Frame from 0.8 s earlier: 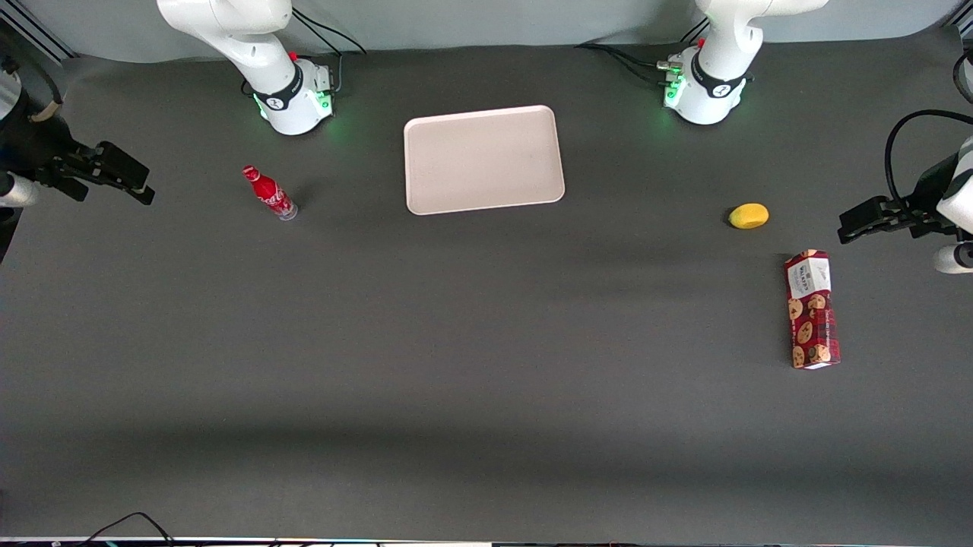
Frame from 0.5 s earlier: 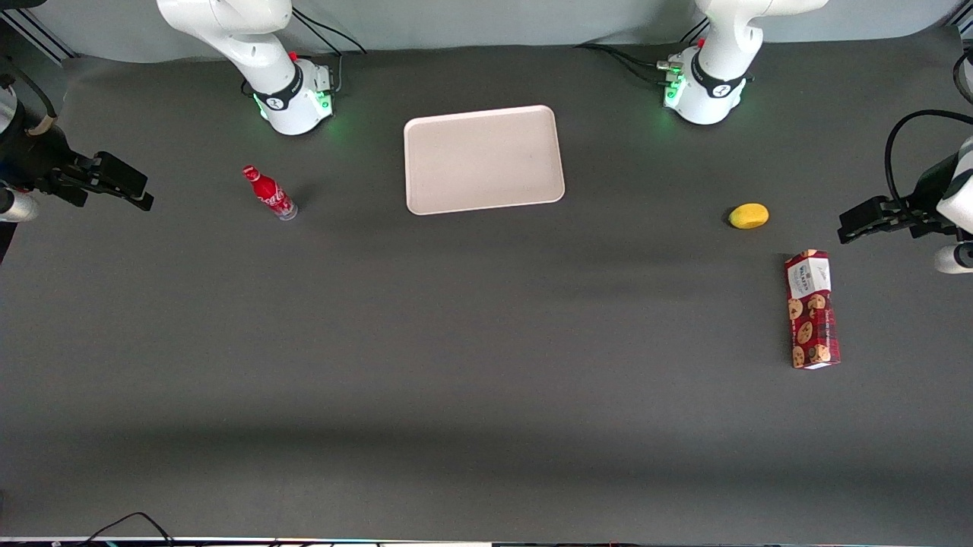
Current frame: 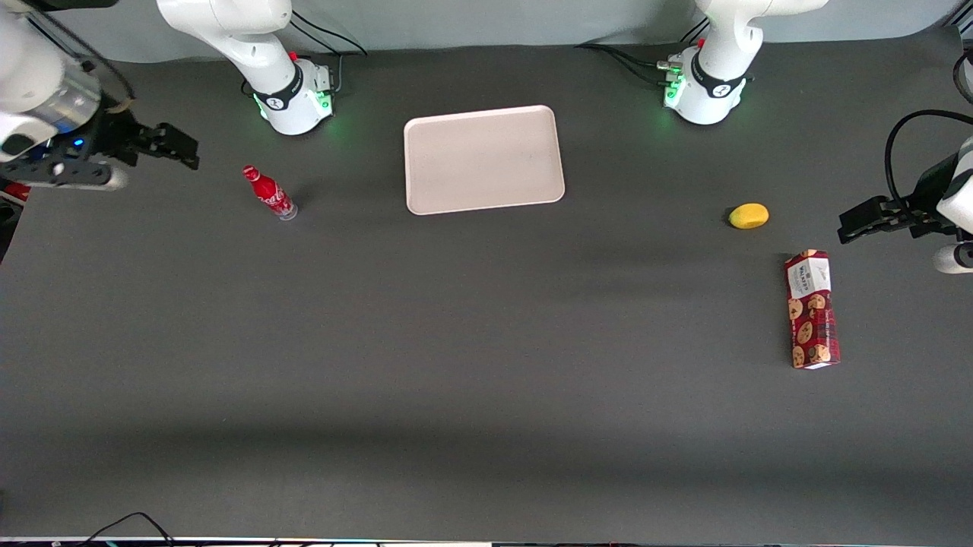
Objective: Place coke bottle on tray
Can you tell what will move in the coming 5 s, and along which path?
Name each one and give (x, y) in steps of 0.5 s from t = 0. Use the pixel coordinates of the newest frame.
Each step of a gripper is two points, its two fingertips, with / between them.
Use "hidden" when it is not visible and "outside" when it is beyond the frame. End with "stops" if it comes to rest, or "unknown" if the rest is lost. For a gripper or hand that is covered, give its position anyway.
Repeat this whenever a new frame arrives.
red coke bottle: (272, 195) (272, 195) (272, 195) (272, 195) (272, 195) (267, 188) (260, 179) (253, 170) (305, 167) (366, 166) (427, 164)
gripper: (137, 164)/(193, 167) (210, 164)/(253, 168) (227, 175)/(267, 179) (238, 178)/(275, 183) (251, 176)/(273, 180) (250, 174)/(264, 175) (215, 162)/(232, 163) (204, 144)/(225, 142) (360, 75)/(381, 75) (431, 113)/(447, 115) (423, 138)/(438, 140)

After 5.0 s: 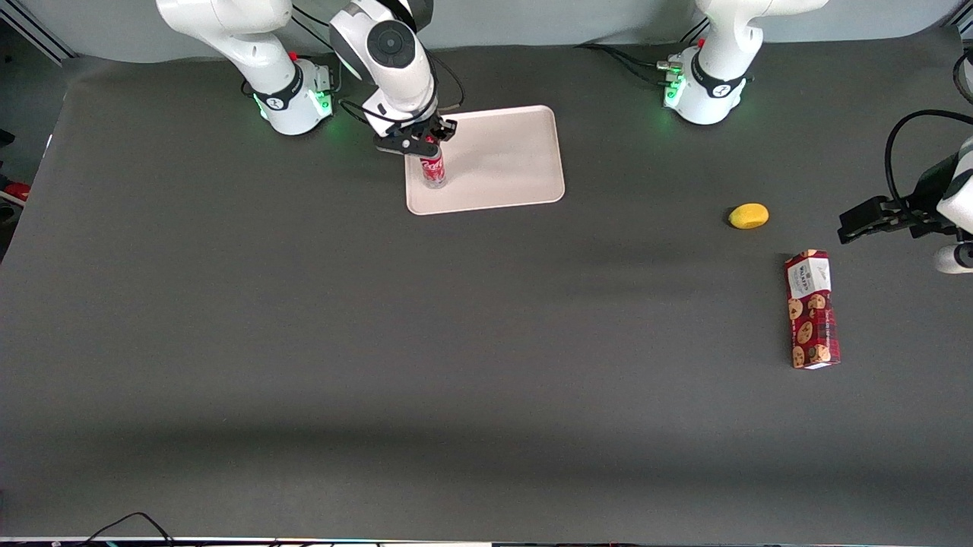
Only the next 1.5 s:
gripper: (423, 138)/(437, 141) (417, 134)/(450, 141) (368, 112)/(417, 122) (178, 134)/(237, 137)

